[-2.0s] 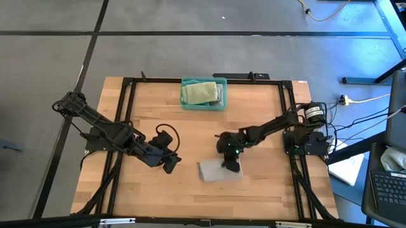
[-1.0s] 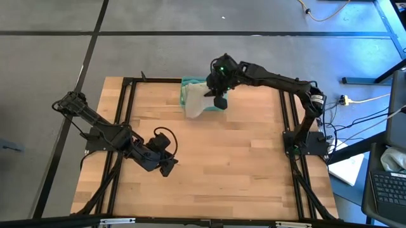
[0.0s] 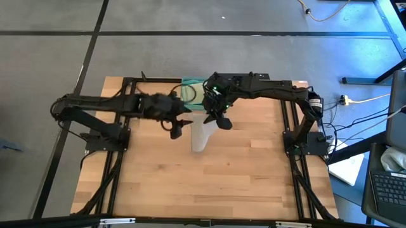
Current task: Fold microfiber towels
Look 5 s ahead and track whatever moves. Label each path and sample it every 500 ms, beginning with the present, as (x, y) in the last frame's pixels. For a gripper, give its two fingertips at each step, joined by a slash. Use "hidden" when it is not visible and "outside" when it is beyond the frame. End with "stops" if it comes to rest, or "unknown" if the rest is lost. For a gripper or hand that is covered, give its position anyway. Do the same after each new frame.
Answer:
light grey microfiber towel: (203, 130) (204, 122) (203, 127) (203, 131) (203, 134) (191, 130) (183, 133) (178, 141) (174, 149) stops
robot's left gripper: (192, 111)/(193, 121) (194, 99)/(195, 109) (198, 108)/(197, 117) (200, 117)/(198, 125) (194, 125)/(194, 126) (193, 124)/(193, 124) (182, 116)/(182, 116) (175, 130)/(175, 130) (172, 138)/(172, 138) (174, 140)/(174, 140) (170, 142)/(170, 142)
robot's right gripper: (204, 123)/(204, 123) (205, 118)/(204, 117) (205, 122)/(205, 121) (205, 124)/(205, 123) (206, 124)/(206, 123) (211, 121)/(209, 114) (208, 119)/(207, 115) (183, 124)/(179, 113) (176, 132)/(170, 121) (174, 132)/(167, 121) (175, 136)/(167, 126)

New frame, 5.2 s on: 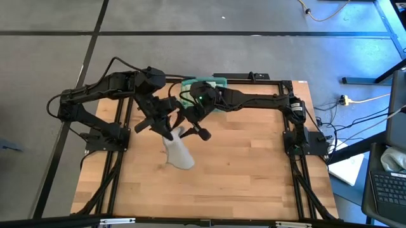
light grey microfiber towel: (178, 149) (182, 140) (193, 113) (198, 107) (202, 101) (206, 96) stops
robot's left gripper: (172, 140)/(172, 140) (168, 138)/(168, 138) (177, 112)/(177, 112) (182, 71)/(182, 71) (186, 73)/(186, 73) (190, 103)/(190, 103) (187, 104)/(187, 104) (189, 92)/(189, 93) (191, 85)/(192, 89) (198, 87)/(198, 90) (186, 95)/(186, 96)
robot's right gripper: (178, 139)/(171, 131) (185, 134)/(184, 133) (200, 110)/(200, 110) (214, 73)/(214, 72) (219, 72)/(219, 72) (224, 105)/(224, 105) (220, 103)/(220, 102) (222, 95)/(222, 94) (223, 98)/(223, 93) (217, 89)/(217, 85) (213, 97)/(213, 96)

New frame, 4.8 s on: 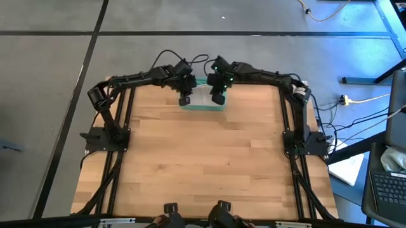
robot's left gripper: (193, 91)/(193, 93) (184, 89)/(184, 91) (176, 78)/(176, 78) (164, 94)/(164, 94) (159, 103)/(159, 103) (158, 113)/(158, 113) (161, 117)/(161, 117) stops
robot's right gripper: (210, 93)/(210, 92) (213, 93)/(213, 93) (230, 85)/(230, 85) (246, 103)/(246, 103) (252, 113)/(252, 113) (251, 119)/(251, 119) (250, 124)/(250, 124) (250, 128)/(250, 127) stops

